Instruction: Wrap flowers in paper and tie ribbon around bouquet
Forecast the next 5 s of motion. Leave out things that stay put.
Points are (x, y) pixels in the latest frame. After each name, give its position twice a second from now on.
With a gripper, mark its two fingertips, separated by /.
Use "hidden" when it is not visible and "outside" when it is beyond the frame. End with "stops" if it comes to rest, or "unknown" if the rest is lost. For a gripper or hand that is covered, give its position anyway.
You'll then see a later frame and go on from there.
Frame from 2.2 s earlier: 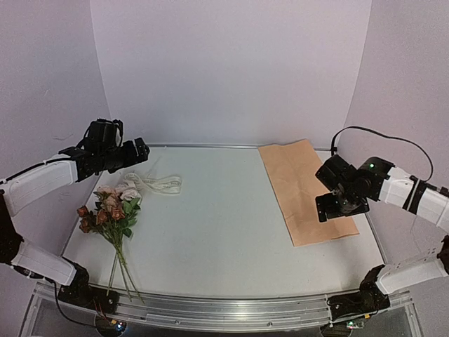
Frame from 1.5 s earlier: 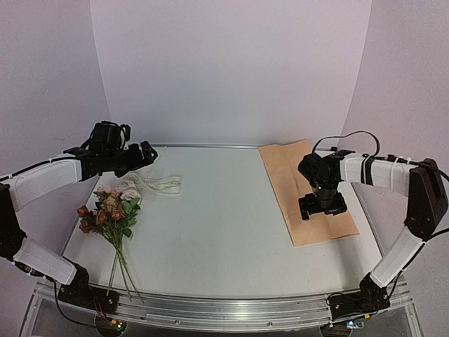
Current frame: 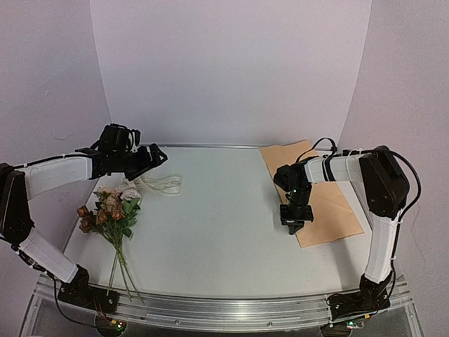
peach and beige wrapping paper: (311, 194) (311, 194) (310, 194) (302, 201) (288, 217) (292, 219) (276, 213) (258, 209) (242, 207) (239, 209) (221, 211)
left gripper: (167, 158)/(145, 172) (170, 159)/(149, 174) (173, 161)/(153, 174) (174, 162)/(155, 177) (178, 171)/(162, 186) (194, 182)/(178, 197) (200, 181)/(185, 196) (207, 182)/(194, 195) (215, 187)/(206, 194) (215, 195)/(213, 197) (203, 186)/(202, 187)
right gripper: (290, 234)/(294, 233) (291, 222)/(304, 226) (294, 207)/(317, 217) (279, 214)/(301, 225) (260, 234)/(286, 241) (308, 225)/(333, 234) (292, 210)/(315, 221) (274, 199)/(297, 211) (257, 201)/(281, 212) (254, 203)/(278, 213) (239, 208)/(263, 219)

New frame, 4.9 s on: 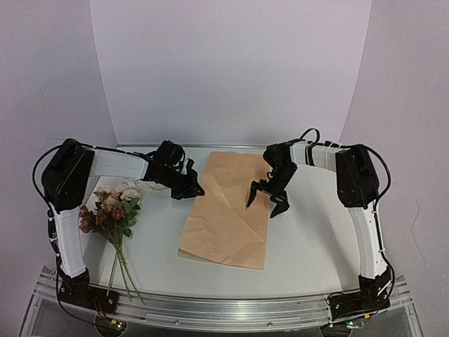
peach and beige wrapping paper: (230, 211) (197, 209) (194, 208) (199, 202) (199, 201) (199, 201) (207, 202) (220, 205) (236, 220) (243, 227) (244, 228)
left gripper: (205, 193)/(203, 194) (201, 167)/(200, 169) (231, 162)/(229, 164) (241, 167)/(239, 170) (242, 169)/(240, 172) (241, 171)/(239, 173) (242, 170)/(222, 178) (214, 188)/(194, 199) (208, 198)/(187, 208) (200, 203)/(182, 211) (191, 206)/(177, 211)
right gripper: (247, 206)/(271, 217) (220, 212)/(245, 223) (248, 190)/(271, 204) (247, 192)/(271, 195) (238, 200)/(259, 197) (237, 196)/(244, 198) (253, 201)/(257, 203) (282, 197)/(286, 200) (296, 239)/(300, 240) (299, 253)/(309, 255) (295, 246)/(317, 251)

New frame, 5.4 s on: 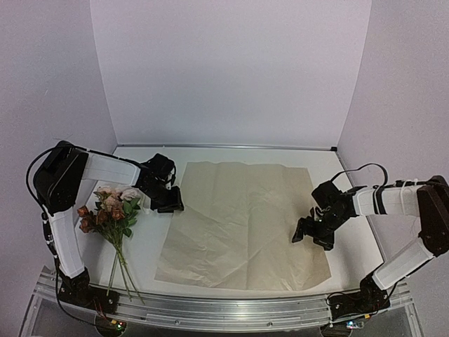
peach and beige wrapping paper: (245, 228) (242, 219) (239, 209) (237, 204) (238, 203) (241, 204) (244, 204) (246, 209) (247, 215) stops
left gripper: (184, 209)/(174, 211) (187, 192)/(180, 194) (190, 173)/(188, 175) (196, 161)/(194, 163) (200, 157)/(198, 159) (203, 154)/(201, 156) (206, 152)/(204, 154) (191, 139)/(190, 147) (171, 133)/(168, 147) (145, 193)/(126, 208) (127, 238)/(103, 251)
right gripper: (293, 242)/(322, 248) (285, 250)/(312, 255) (276, 261)/(300, 263) (289, 241)/(313, 243) (278, 236)/(297, 238) (255, 236)/(267, 238) (232, 237)/(238, 239) (229, 223)/(243, 225) (232, 211)/(256, 211) (250, 222)/(275, 222) (264, 231)/(290, 231)

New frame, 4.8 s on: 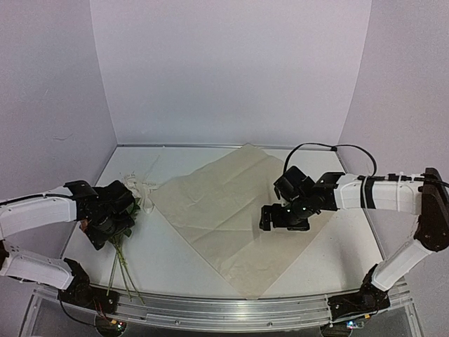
bouquet of roses: (113, 222) (113, 222) (106, 227) (121, 182) (157, 148) (193, 154) (223, 158) (246, 167) (250, 176) stops
cream ribbon: (146, 188) (146, 188) (128, 191) (123, 181) (143, 175) (164, 171) (172, 172) (179, 173) stops
left gripper: (128, 232)/(98, 249) (123, 249)/(112, 256) (123, 248)/(119, 250) (130, 208)/(125, 210) (162, 174)/(158, 175) (195, 176)/(191, 177) (226, 180)/(221, 182) (253, 185)/(247, 187) (257, 180)/(242, 185) (206, 177)/(187, 187) (152, 179)/(136, 189)
right gripper: (262, 230)/(288, 230) (270, 232)/(296, 234) (274, 230)/(300, 233) (281, 223)/(307, 228) (281, 215)/(307, 223) (278, 213)/(303, 222) (284, 220)/(309, 227) (288, 225)/(314, 231) (287, 219)/(313, 224) (283, 215)/(309, 219) (280, 212)/(306, 217)

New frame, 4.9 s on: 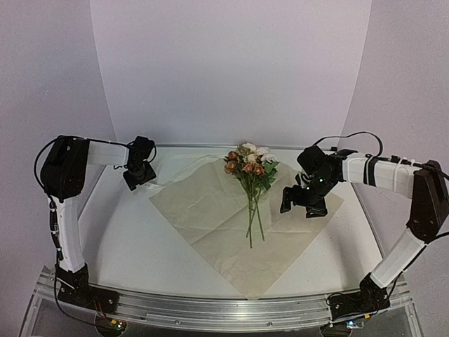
cream ribbon: (179, 173) (179, 173) (176, 166) (172, 158) (167, 149) (140, 121) (109, 115) (118, 144) (132, 178) (143, 203) (143, 203)
left gripper: (154, 178)/(134, 190) (146, 183)/(140, 186) (139, 171)/(135, 174) (133, 158)/(129, 160) (124, 141)/(121, 143) (91, 92)/(88, 94) (52, 61)/(49, 65) (80, 98)/(69, 105) (119, 144)/(98, 156) (162, 173)/(140, 186) (206, 161)/(200, 169)
right gripper: (281, 212)/(307, 217) (277, 212)/(303, 217) (276, 212)/(301, 217) (275, 212)/(300, 218) (274, 212)/(298, 219) (274, 214)/(298, 221) (273, 215)/(298, 222) (273, 215)/(297, 223) (273, 215)/(297, 223) (274, 216)/(299, 224) (276, 219)/(302, 225)

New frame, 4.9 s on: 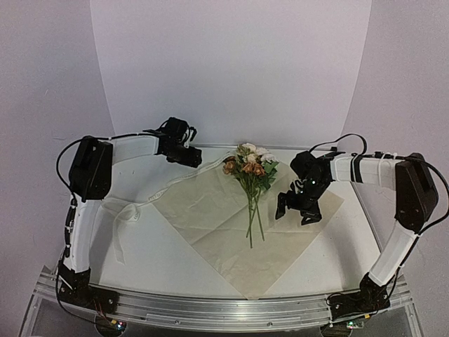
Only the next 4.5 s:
cream ribbon: (143, 203) (143, 203) (143, 203) (143, 202) (138, 198) (129, 204) (120, 209) (119, 212) stops
left gripper: (201, 159)/(196, 167) (218, 166)/(212, 174) (220, 166)/(214, 175) (213, 166)/(210, 169) (166, 143)/(163, 144) (142, 161)/(126, 171) (119, 180)/(89, 199) (137, 178)/(111, 199) (164, 202)/(144, 217) (187, 216)/(167, 225)
right gripper: (276, 218)/(302, 225) (278, 221)/(304, 226) (279, 223)/(305, 227) (281, 223)/(307, 227) (282, 223)/(309, 225) (280, 219)/(306, 222) (278, 215)/(303, 218) (260, 210)/(280, 213) (266, 219)/(285, 221) (273, 245)/(292, 242)

